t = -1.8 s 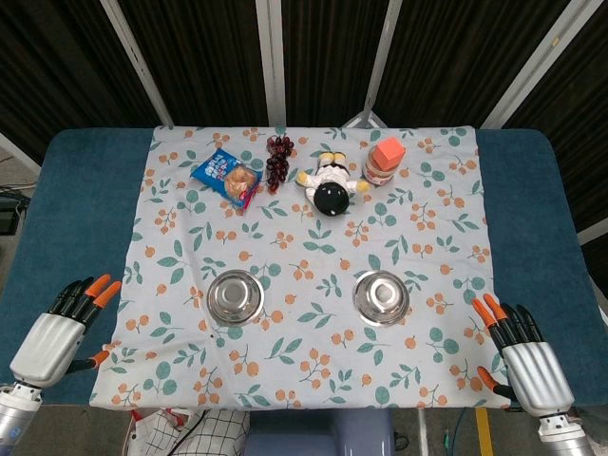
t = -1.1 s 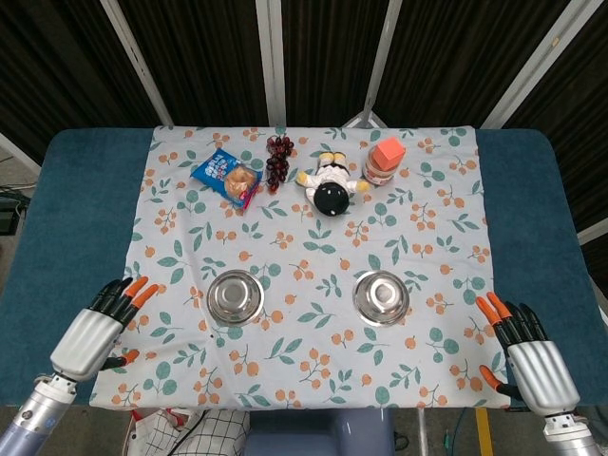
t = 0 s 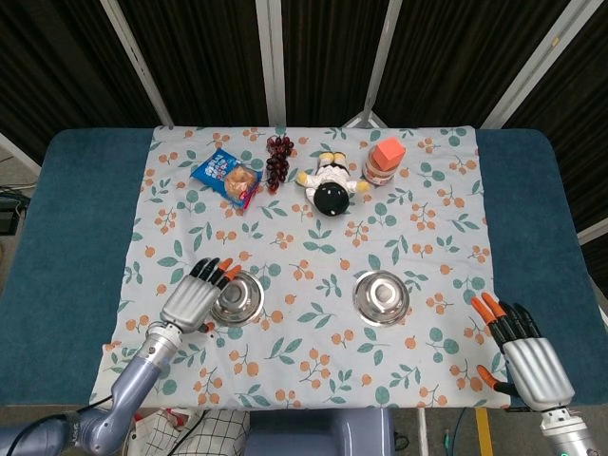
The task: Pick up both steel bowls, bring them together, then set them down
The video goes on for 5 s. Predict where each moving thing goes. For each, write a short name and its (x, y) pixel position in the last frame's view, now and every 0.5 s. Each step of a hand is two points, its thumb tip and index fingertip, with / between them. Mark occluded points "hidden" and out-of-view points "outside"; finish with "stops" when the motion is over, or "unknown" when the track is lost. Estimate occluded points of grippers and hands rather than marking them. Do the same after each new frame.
steel bowl: (235, 297) (235, 297) (237, 297) (237, 292) (219, 271) (171, 266) (163, 281) (168, 277) (174, 277) (187, 282) (205, 290)
steel bowl: (381, 298) (381, 298) (381, 298) (381, 298) (381, 298) (381, 298) (381, 298) (382, 298) (385, 299) (378, 288) (361, 274)
left robot hand: (211, 327)/(240, 267) (218, 320)/(245, 265) (219, 319)/(246, 266) (219, 314)/(244, 262) (207, 297)/(221, 239) (164, 297)/(165, 233) (155, 311)/(157, 249) (158, 306)/(163, 246) (164, 306)/(171, 246) (175, 310)/(185, 251) (189, 317)/(205, 260)
right robot hand: (477, 366)/(472, 298) (483, 363)/(479, 295) (484, 365)/(480, 297) (483, 366)/(479, 298) (466, 362)/(459, 295) (414, 349)/(397, 287) (380, 332)/(359, 276) (375, 323)/(354, 269) (380, 320)/(362, 275) (373, 309)/(360, 266) (357, 291)/(347, 245)

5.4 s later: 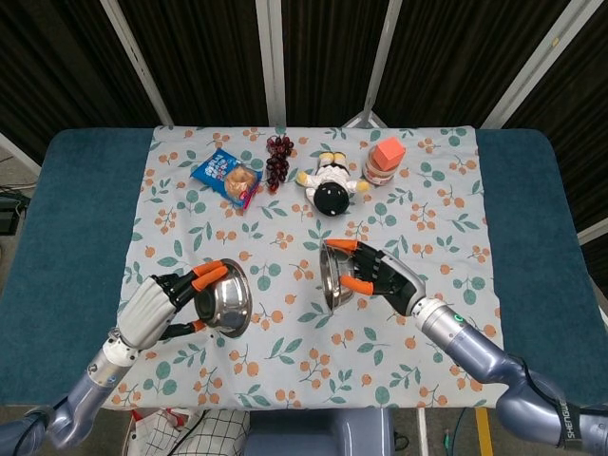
steel bowl: (225, 298) (256, 316) (271, 330) (266, 334) (265, 330) (271, 328) (265, 331) (240, 325) (232, 316) (242, 313) (249, 315)
steel bowl: (338, 276) (312, 297) (297, 307) (305, 297) (312, 296) (302, 314) (308, 302) (330, 279) (342, 281) (345, 297) (344, 307)
left robot hand: (206, 323)/(227, 269) (233, 334)/(261, 287) (250, 342)/(282, 301) (247, 345)/(282, 308) (246, 342)/(281, 308) (254, 338)/(285, 308) (248, 342)/(279, 311) (222, 339)/(258, 302) (213, 330)/(249, 290) (219, 327)/(258, 282) (222, 329)/(263, 279)
right robot hand: (341, 278)/(326, 242) (315, 300)/(297, 263) (300, 310)/(280, 273) (308, 298)/(290, 263) (313, 296)/(296, 261) (301, 316)/(283, 278) (309, 304)/(293, 267) (329, 289)/(315, 249) (342, 301)/(324, 260) (346, 320)/(322, 272) (345, 331)/(318, 273)

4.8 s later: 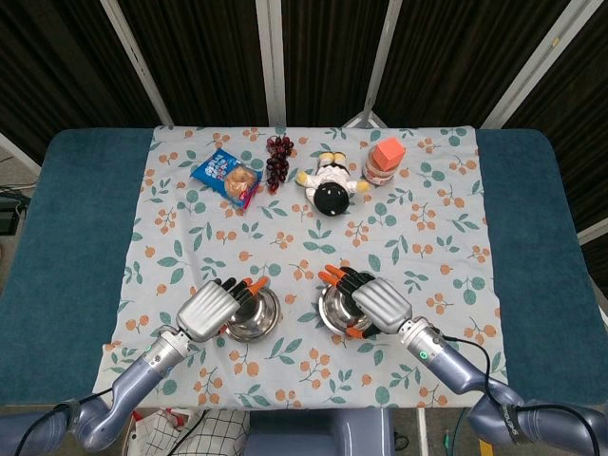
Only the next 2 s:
left robot hand: (224, 329)/(266, 278) (219, 331)/(257, 279) (208, 341)/(242, 283) (176, 350)/(190, 282) (125, 354)/(121, 281)
right robot hand: (347, 330)/(319, 274) (342, 333)/(315, 273) (349, 324)/(328, 264) (380, 330)/(372, 265) (435, 346)/(427, 277)

